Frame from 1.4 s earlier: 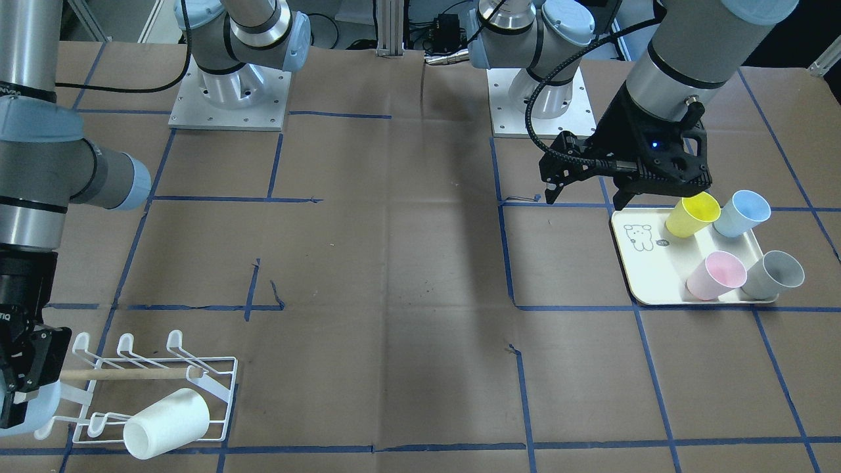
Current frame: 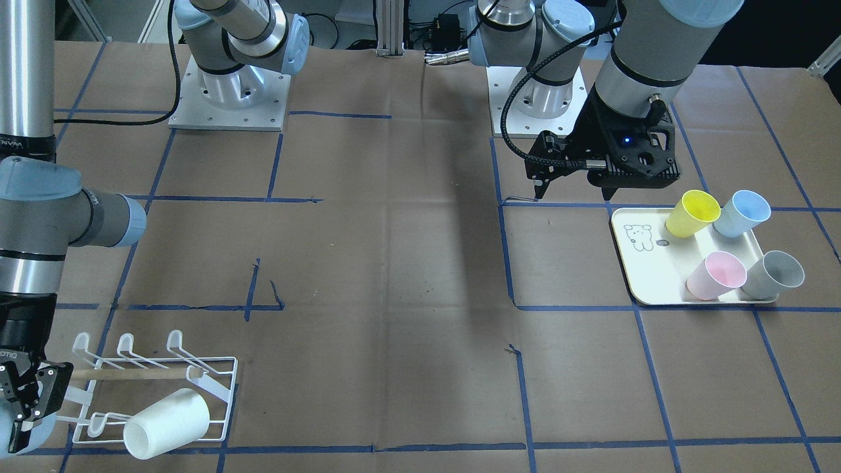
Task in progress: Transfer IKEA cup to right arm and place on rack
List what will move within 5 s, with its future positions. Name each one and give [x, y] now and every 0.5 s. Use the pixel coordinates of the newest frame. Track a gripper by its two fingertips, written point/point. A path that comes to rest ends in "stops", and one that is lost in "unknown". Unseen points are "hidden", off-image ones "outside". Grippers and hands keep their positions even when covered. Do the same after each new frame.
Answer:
pale blue cup: [17, 427] [24, 426] [38, 428] [58, 433] [68, 433] stops
robot's right gripper: [11, 451]/outside [34, 445]/outside [43, 443]/outside [48, 439]/outside [89, 414]/[14, 409] [155, 358]/[80, 359] [219, 292]/[152, 290] [246, 204]/[183, 198] [248, 165]/[186, 160] stops

